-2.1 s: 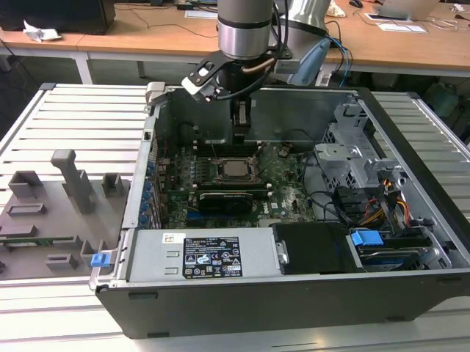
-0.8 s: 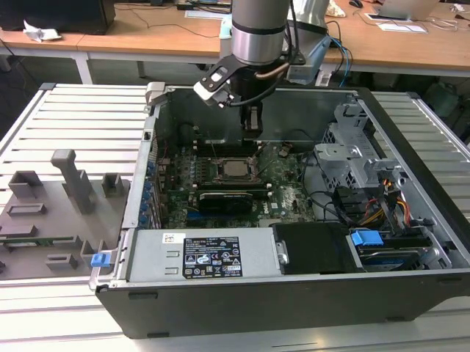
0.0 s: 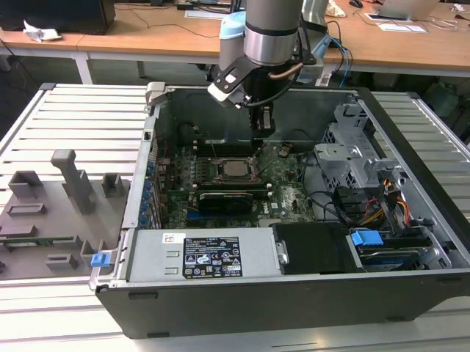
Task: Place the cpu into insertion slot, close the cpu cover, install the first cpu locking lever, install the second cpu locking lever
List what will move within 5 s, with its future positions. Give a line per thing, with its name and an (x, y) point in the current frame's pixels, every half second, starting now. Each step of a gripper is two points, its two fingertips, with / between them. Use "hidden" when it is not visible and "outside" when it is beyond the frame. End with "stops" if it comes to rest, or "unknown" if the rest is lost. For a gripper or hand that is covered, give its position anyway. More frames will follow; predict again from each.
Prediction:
metal cpu socket cover: (261, 161) (261, 161) (261, 161) (261, 161) (261, 161) (261, 161) (261, 161) (261, 161) (257, 160) (252, 160) (245, 161)
gripper: (256, 147)/(256, 147) (264, 147)/(264, 147) (269, 146)/(269, 146) (274, 146)/(274, 146) (278, 147)/(278, 147) (281, 148)/(281, 148) (281, 151)/(281, 151) (279, 152)/(279, 152) (274, 153)/(274, 152) (266, 153)/(266, 153) (261, 154)/(261, 154)

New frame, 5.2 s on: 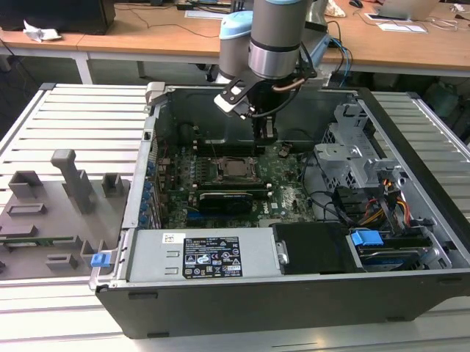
gripper: (259, 154)/(259, 154) (254, 156)/(254, 155) (251, 156)/(251, 156) (247, 159)/(247, 158) (236, 163)/(236, 162) (230, 165)/(230, 164) (228, 166)/(228, 166) stops

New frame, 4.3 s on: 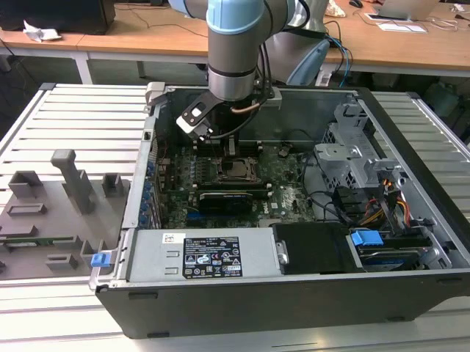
gripper: (228, 169)/(228, 168) (228, 169)/(228, 169) (229, 168)/(229, 168) (229, 166)/(229, 166) (229, 168)/(229, 168) (229, 169)/(229, 169) (232, 169)/(232, 169) (232, 166)/(232, 165) (234, 165)/(234, 165) (236, 165)/(236, 165) (239, 165)/(239, 165)

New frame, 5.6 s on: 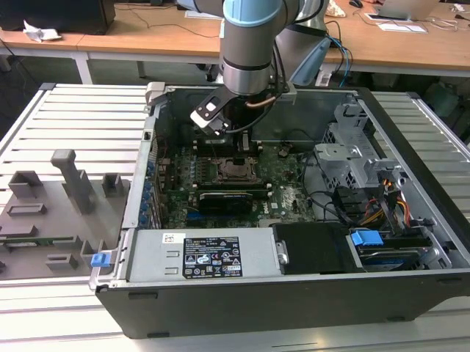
gripper: (239, 165)/(239, 164) (239, 164)/(239, 163) (240, 162)/(240, 162) (240, 159)/(240, 158) (240, 154)/(240, 154) (241, 149)/(241, 149) (242, 144)/(242, 144) stops

